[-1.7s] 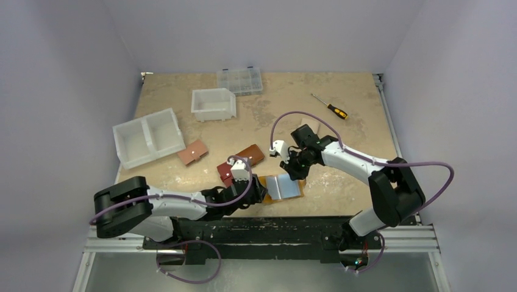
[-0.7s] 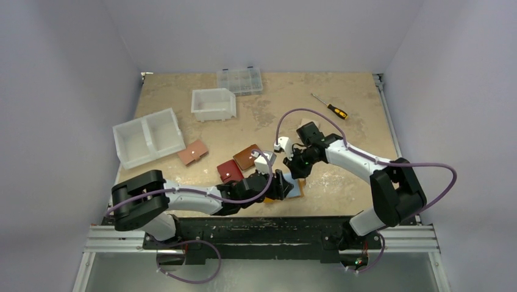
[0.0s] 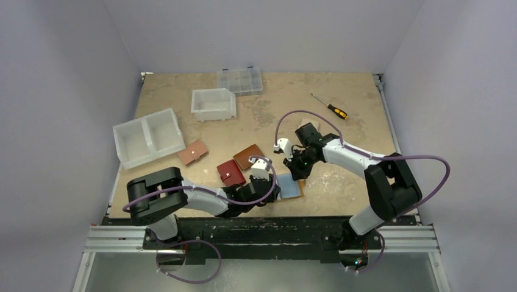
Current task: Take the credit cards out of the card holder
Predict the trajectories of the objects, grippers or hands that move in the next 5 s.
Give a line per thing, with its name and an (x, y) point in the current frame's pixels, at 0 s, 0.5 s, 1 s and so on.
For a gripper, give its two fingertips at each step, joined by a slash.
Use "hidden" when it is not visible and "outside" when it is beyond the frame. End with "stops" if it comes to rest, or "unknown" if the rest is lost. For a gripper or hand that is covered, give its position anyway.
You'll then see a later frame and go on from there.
robot's left gripper: (274, 187)/(280, 188) (276, 190)/(286, 193) (278, 188)/(289, 191) (276, 188)/(279, 188) (277, 188)/(280, 188) (278, 188)/(284, 188) (278, 187)/(287, 188) (282, 187)/(291, 189) (281, 191)/(282, 192) stops
robot's right gripper: (293, 179)/(294, 178) (289, 180)/(289, 180) (282, 187)/(282, 187) (286, 179)/(286, 178) (294, 179)/(294, 179) (292, 180)/(292, 180) (290, 182)/(290, 182) (280, 187)/(281, 187) (285, 179)/(285, 178) (294, 180)/(295, 180) (291, 182)/(291, 181)

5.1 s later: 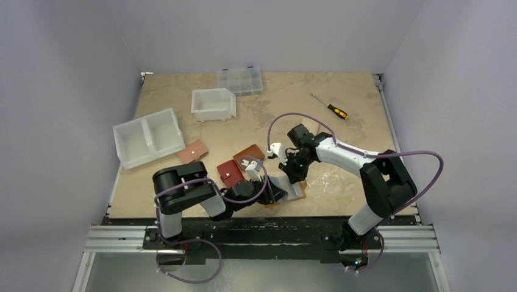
robot's left gripper: (280, 191)/(286, 192) (282, 191)/(288, 192) (279, 191)/(282, 192) (271, 190)/(275, 190) (255, 188)/(260, 188) (245, 178)/(263, 180) (266, 186)/(278, 190) (276, 186)/(287, 189) stops
robot's right gripper: (290, 182)/(290, 182) (283, 188)/(283, 188) (285, 181)/(285, 181) (288, 182)/(288, 181) (287, 182)/(288, 181) (287, 179)/(287, 178) (288, 175)/(289, 170) (290, 177)/(291, 173) stops

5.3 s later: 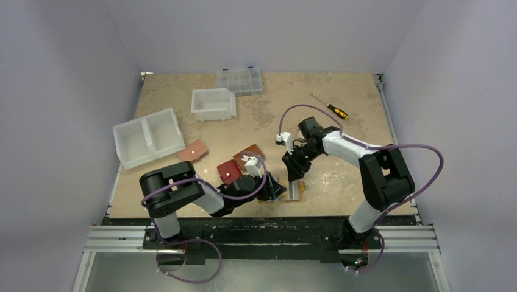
gold credit card: (290, 189) (290, 189) (291, 190) (292, 190) (292, 190) (292, 190) (292, 191) (289, 192) (284, 193) stops
robot's left gripper: (277, 187)/(286, 188) (277, 187)/(286, 188) (279, 187)/(290, 188) (280, 186)/(289, 188) (281, 185)/(290, 186) (279, 186)/(289, 187) (279, 187)/(288, 188) (281, 187)/(289, 188) (282, 187)/(283, 187) (269, 190)/(270, 190) (276, 187)/(277, 188)
robot's right gripper: (289, 180)/(292, 174) (286, 179)/(288, 174) (285, 180)/(286, 175) (289, 176)/(292, 171) (297, 176)/(299, 171) (299, 180)/(299, 179) (298, 185)/(298, 184) (297, 185)/(297, 183) (296, 185)/(297, 183) (291, 185)/(292, 182) (287, 185)/(289, 169)

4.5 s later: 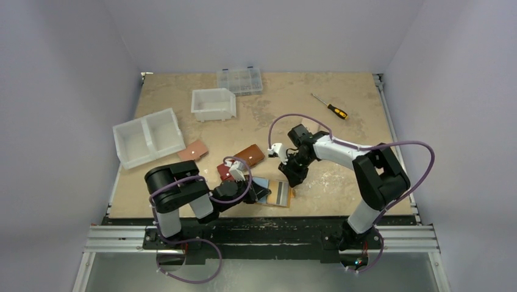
robot's left gripper: (270, 190)/(270, 190) (276, 187)/(276, 187) (275, 188)/(276, 189) (274, 190)/(275, 191) (270, 192)/(270, 194) (268, 192)/(268, 193) (272, 192)/(273, 193) (272, 190)/(272, 191) (272, 185)/(273, 186) (274, 187)/(279, 196) (275, 189)/(280, 195)
robot's right gripper: (291, 185)/(292, 182) (288, 186)/(289, 170) (292, 195)/(289, 177) (292, 194)/(290, 182) (290, 193)/(290, 192) (290, 194)/(288, 190) (292, 201)/(288, 190) (290, 194)/(289, 191) (292, 196)/(291, 193) stops

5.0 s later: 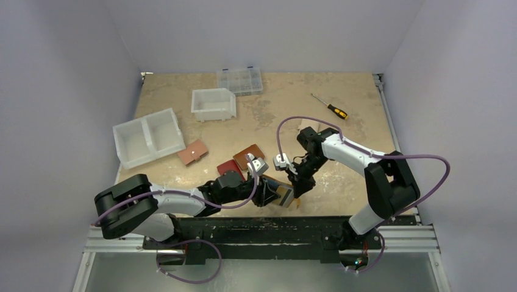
gold credit card: (283, 194) (284, 198) (278, 194) (269, 190) (260, 186) (249, 177) (234, 154) hidden hidden hidden hidden
robot's left gripper: (276, 189)/(280, 194) (278, 193)/(279, 194) (274, 192)/(274, 192) (267, 190)/(267, 191) (257, 188)/(258, 189) (247, 175)/(248, 176) (232, 153)/(234, 154) (219, 122)/(220, 122) (212, 95)/(213, 96) (214, 95)/(214, 96) (208, 94)/(208, 95)

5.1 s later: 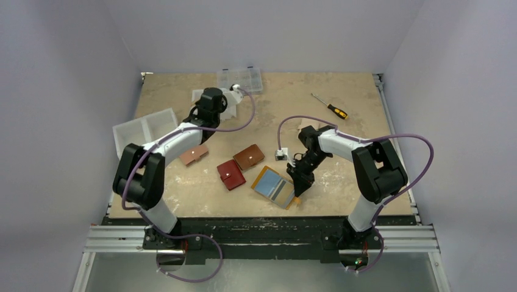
gold credit card: hidden hidden (156, 120) hidden (168, 138) hidden (168, 138) stops
robot's left gripper: (203, 98)/(203, 99) (163, 107)/(164, 107) (158, 119)/(159, 119) (163, 124)/(164, 124) (156, 124)/(170, 123) (183, 117)/(203, 115) (251, 185)/(264, 195) (269, 192)/(284, 207) (272, 185)/(288, 200) (271, 182)/(287, 196) (277, 181)/(292, 195)
robot's right gripper: (296, 195)/(296, 193) (296, 194)/(296, 193) (296, 194)/(296, 192) (296, 194)/(296, 192) (296, 194)/(296, 192) (297, 193)/(297, 191) (297, 193)/(297, 191) (297, 193)/(297, 191) (297, 195)/(298, 190) (299, 190)/(300, 181) (301, 180)/(303, 170)

